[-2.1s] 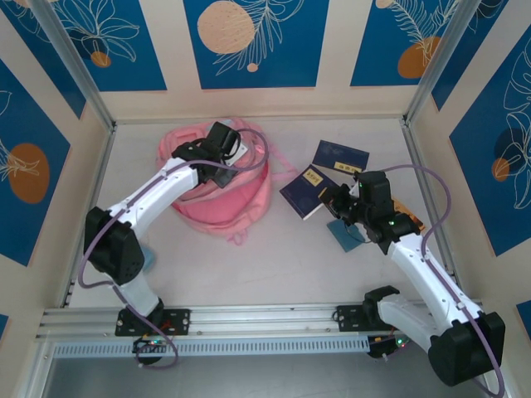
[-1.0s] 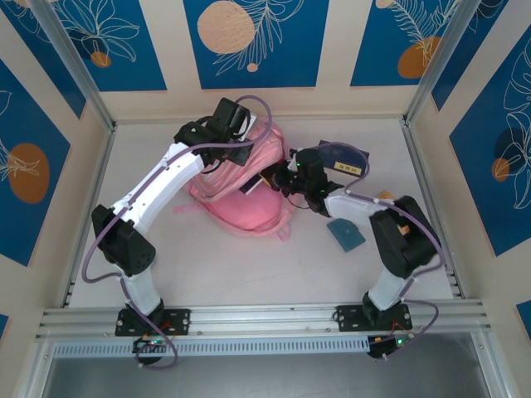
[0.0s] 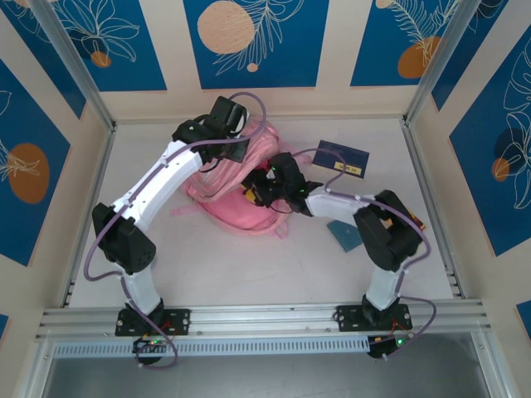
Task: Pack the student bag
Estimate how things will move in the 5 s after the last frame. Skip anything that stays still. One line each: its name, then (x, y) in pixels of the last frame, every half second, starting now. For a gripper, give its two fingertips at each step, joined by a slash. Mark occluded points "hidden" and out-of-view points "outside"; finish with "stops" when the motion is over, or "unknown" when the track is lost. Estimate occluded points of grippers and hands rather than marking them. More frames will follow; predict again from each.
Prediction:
pink backpack: (233, 176) (220, 180) (208, 184) (200, 187) stops
navy book with yellow label: (341, 159) (341, 159) (341, 159) (341, 159) (341, 159) (340, 160) (338, 161) (337, 160) (334, 165) (329, 178) (323, 191)
robot's left gripper: (235, 146)/(235, 146) (215, 179)/(216, 179) (182, 193)/(211, 194) (179, 201)/(210, 200) (186, 200)/(216, 199) (188, 202)/(217, 201) (189, 202)/(218, 201) stops
robot's right gripper: (237, 182)/(244, 192) (276, 205)/(294, 214) (311, 167)/(331, 174) (314, 147)/(328, 150) (313, 158)/(326, 161) (315, 164)/(326, 165) (309, 166)/(326, 167) (315, 167)/(324, 166) (317, 166)/(320, 166) (308, 185)/(310, 184) (291, 192)/(308, 190)

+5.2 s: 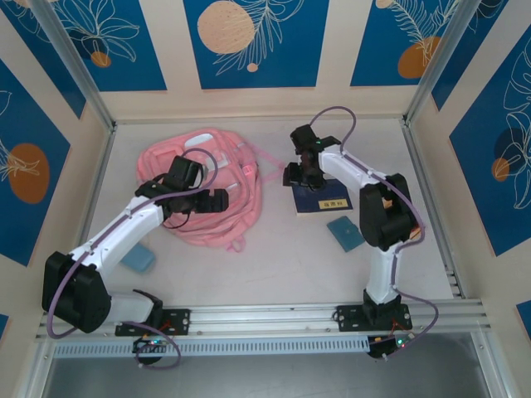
navy book with yellow label: (321, 197) (321, 197) (320, 201) (308, 218) (295, 235) (288, 244) (288, 243) (287, 243) (288, 240) (292, 235) (289, 225)
robot's left gripper: (193, 203)/(222, 201) (198, 205)/(226, 204) (202, 206)/(230, 204) (204, 204)/(231, 203) (216, 210)/(242, 209) (251, 229)/(272, 232) (259, 238)/(275, 241) (266, 242)/(280, 243) (269, 244)/(280, 244) (284, 236)/(293, 234) (281, 237)/(284, 236)
robot's right gripper: (290, 184)/(307, 185) (295, 176)/(310, 181) (298, 191)/(313, 194) (270, 228)/(285, 229) (273, 237)/(288, 240) (305, 250)/(317, 254) (307, 246)/(312, 248) (306, 243)/(309, 244) (307, 242)/(311, 243) (305, 238)/(308, 239) (302, 234)/(311, 237)

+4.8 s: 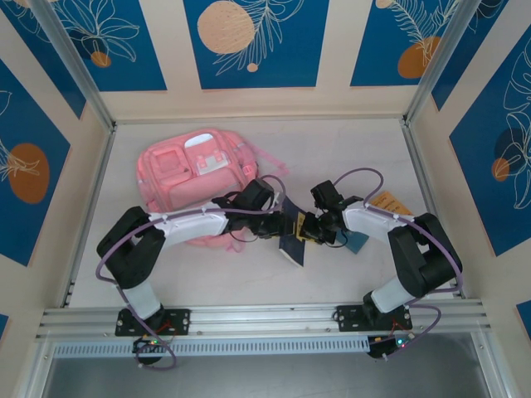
pink backpack: (200, 187) (200, 187) (200, 187) (200, 187) (200, 187) (200, 187) (200, 187) (201, 186) (202, 186) (204, 185) (218, 187)
navy book with yellow label: (294, 231) (280, 204) (264, 168) (260, 156) (256, 155) (268, 161) (290, 173) (297, 178) (299, 180) (301, 182) (286, 193)
robot's left gripper: (286, 234)/(293, 233) (275, 229)/(276, 229) (261, 177)/(262, 176) (259, 161)/(260, 160) (253, 163)/(253, 161) (235, 187)/(249, 174) (202, 186)/(232, 193) (205, 197)/(222, 211) (211, 203)/(221, 213) (217, 195)/(218, 196) (225, 167)/(225, 167)
robot's right gripper: (304, 236)/(308, 238) (297, 217)/(313, 227) (284, 189)/(292, 206) (277, 161)/(277, 182) (272, 165)/(271, 173) (280, 175)/(280, 177) (302, 188)/(302, 189) (303, 190)/(303, 191) (303, 191)/(303, 192) (309, 194)/(309, 195) (299, 210)/(300, 211)

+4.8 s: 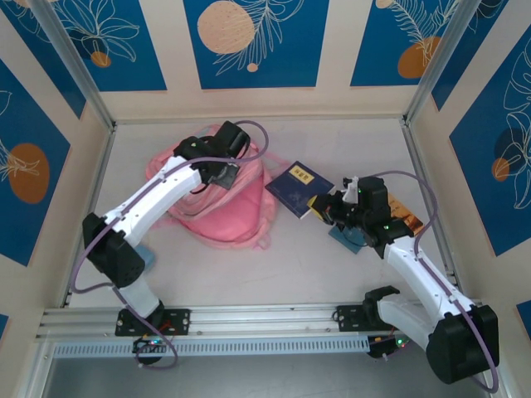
pink backpack: (212, 186) (226, 188) (227, 189) (228, 188) (215, 190) (202, 192) stops
navy book with yellow label: (300, 189) (265, 200) (235, 187) hidden hidden hidden hidden hidden hidden hidden hidden
orange paperback book: (396, 217) (396, 217) (396, 217) (396, 217) (396, 217) (396, 217) (396, 217) (396, 217) (396, 217) (381, 211) (355, 202)
robot's left gripper: (218, 172)/(219, 172) (229, 166)/(229, 166) (230, 163)/(231, 163) (230, 162)/(230, 162) (225, 165)/(225, 165) (206, 191)/(217, 195) (190, 200)/(220, 201) (193, 197)/(224, 196) (196, 199)/(226, 198) (198, 201)/(228, 200) (200, 202)/(230, 202)
robot's right gripper: (310, 203)/(310, 204) (279, 213)/(280, 213) (246, 199)/(247, 200) (225, 193)/(226, 194) (236, 199)/(245, 205) (286, 209)/(305, 214) (347, 181)/(373, 193) (370, 188)/(393, 203) (373, 201)/(387, 209) (376, 202)/(377, 202) (340, 193)/(340, 193)

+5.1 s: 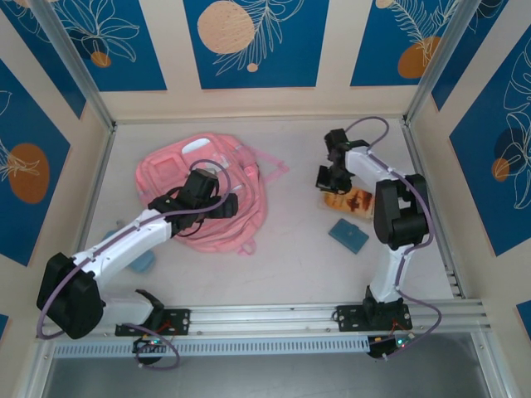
orange paperback book: (350, 200) (310, 215) (308, 219) (310, 221) (314, 225) (314, 225) (309, 227) (300, 235) stops
robot's left gripper: (201, 203)/(230, 202) (204, 202)/(234, 201) (208, 204)/(237, 202) (213, 206)/(240, 205) (226, 211)/(252, 210) (270, 210)/(291, 212) (288, 220)/(300, 222) (282, 237)/(288, 238) stops
robot's right gripper: (327, 191)/(327, 191) (290, 214)/(291, 213) (283, 197)/(295, 197) (281, 207)/(288, 207) (293, 224)/(303, 225) (324, 228)/(336, 236) (320, 225)/(329, 232) (311, 228)/(320, 233) (309, 236)/(320, 241) (307, 238)/(315, 241) (311, 238)/(313, 238)

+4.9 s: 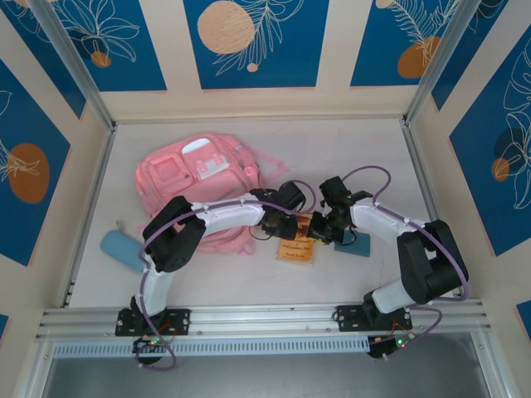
orange paperback book: (297, 237) (300, 226) (287, 201) (279, 195) (269, 183) (253, 161) (245, 151) (256, 151) (285, 156) (307, 160) (324, 163)
robot's left gripper: (282, 234)/(290, 236) (271, 212)/(285, 214) (253, 203)/(272, 200) (270, 193)/(274, 191) (258, 179)/(260, 177) (240, 162)/(242, 158) (236, 153)/(237, 149) (236, 152)/(237, 148) (218, 186)/(232, 169) (197, 205)/(225, 207) (216, 206)/(231, 214)
robot's right gripper: (310, 238)/(313, 239) (313, 226)/(314, 226) (303, 205)/(303, 205) (297, 200)/(297, 200) (294, 188)/(301, 203) (280, 179)/(283, 202) (259, 150)/(261, 176) (257, 153)/(257, 167) (287, 164)/(288, 168) (328, 167)/(330, 171) (340, 172)/(343, 175)

